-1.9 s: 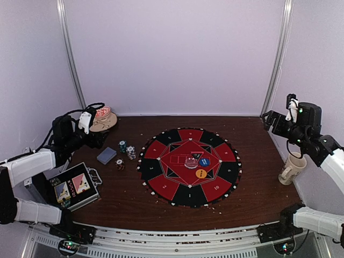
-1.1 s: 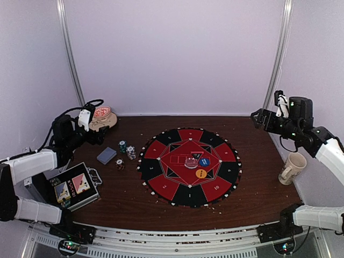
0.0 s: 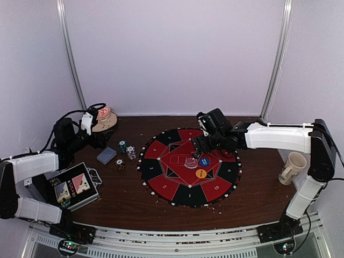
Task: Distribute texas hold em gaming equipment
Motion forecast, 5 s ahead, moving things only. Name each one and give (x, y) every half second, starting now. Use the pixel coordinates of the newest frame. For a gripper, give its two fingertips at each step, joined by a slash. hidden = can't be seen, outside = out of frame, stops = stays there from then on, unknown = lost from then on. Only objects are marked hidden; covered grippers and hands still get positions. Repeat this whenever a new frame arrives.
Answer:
clear round dealer button: (191, 162) hidden hidden hidden hidden hidden hidden hidden hidden hidden (168, 174)
robot's right gripper: (195, 144)/(214, 136) (183, 164)/(198, 157) (182, 165)/(196, 161) (183, 166)/(197, 161) (184, 166)/(200, 160) (183, 170)/(199, 164) (179, 166)/(193, 161) (175, 169)/(185, 164) (165, 178)/(175, 171) (162, 178)/(171, 171) (162, 179)/(176, 169)

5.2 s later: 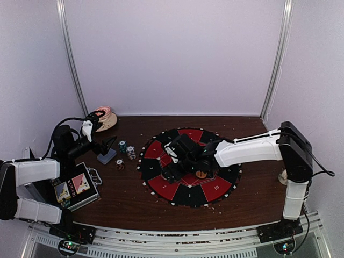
robot's right gripper: (163, 175)/(180, 163) (179, 174)/(195, 163) (182, 179)/(198, 168) (193, 184)/(209, 175) (193, 178)/(209, 172) (198, 167)/(215, 163) (199, 165)/(212, 162) (200, 165)/(209, 162) (186, 165)/(195, 161) (165, 150)/(175, 147) (171, 146)/(180, 144)

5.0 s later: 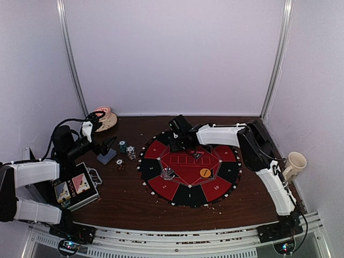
robot's right gripper: (171, 146)/(180, 144) (170, 146)/(180, 143) (174, 145)/(192, 139) (199, 169)/(216, 161) (195, 175)/(211, 167) (198, 173)/(209, 169) (199, 176)/(210, 170) (201, 174)/(210, 170) (210, 160)/(219, 157) (205, 140)/(214, 139) (206, 150)/(215, 148)

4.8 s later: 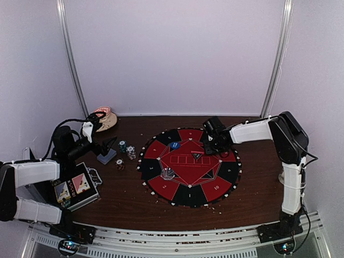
black and red triangular marker: (197, 156) (197, 156) (197, 156) hidden (197, 156) (197, 156) hidden hidden hidden (219, 186) (219, 186)
robot's left gripper: (102, 124)/(116, 137) (102, 124)/(116, 137) (102, 124)/(116, 137) (95, 110)/(111, 122) (95, 130)/(109, 144) (95, 130)/(109, 143) (95, 131)/(110, 144) (95, 130)/(110, 143) (95, 131)/(110, 144) (95, 131)/(109, 144) (104, 137)/(114, 154)
robot's right gripper: (207, 149)/(216, 148) (204, 149)/(215, 147) (205, 140)/(224, 136) (189, 149)/(209, 142) (179, 153)/(195, 147) (185, 147)/(197, 144) (187, 152)/(194, 150) (198, 167)/(203, 166) (211, 180)/(218, 177) (204, 140)/(225, 136) (202, 149)/(223, 145)

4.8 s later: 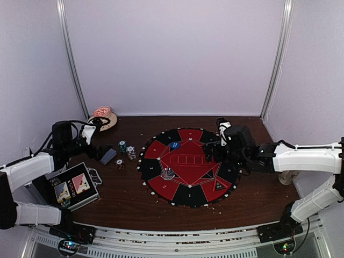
robot's left gripper: (99, 131)/(112, 146) (109, 145)/(116, 162) (113, 140)/(121, 153) (117, 138)/(124, 149) (127, 137)/(132, 149) (131, 140)/(135, 150) (131, 144)/(136, 154) (130, 145)/(135, 154) (129, 145)/(134, 154) stops
robot's right gripper: (203, 147)/(224, 143) (199, 155)/(220, 151) (197, 161)/(217, 156) (195, 166)/(216, 159) (195, 167)/(215, 160) (194, 167)/(214, 160) (194, 169)/(214, 162) stops

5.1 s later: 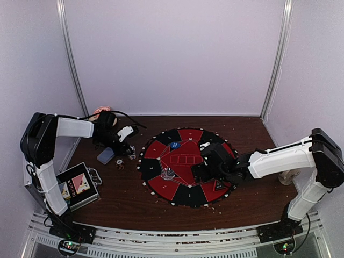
blue and white poker chips: (131, 149) (132, 140) (141, 128) (152, 134) (153, 137) (152, 142) stops
robot's left gripper: (129, 147)/(132, 153) (129, 141)/(132, 147) (141, 126)/(144, 131) (153, 134)/(156, 139) (152, 136)/(156, 140) (151, 141)/(154, 145) (150, 141)/(154, 145) (150, 141)/(154, 145) (151, 141)/(155, 145) stops
robot's right gripper: (192, 170)/(212, 162) (192, 170)/(212, 162) (195, 163)/(216, 156) (197, 163)/(218, 156) (197, 163)/(218, 156) (197, 163)/(218, 156) stops

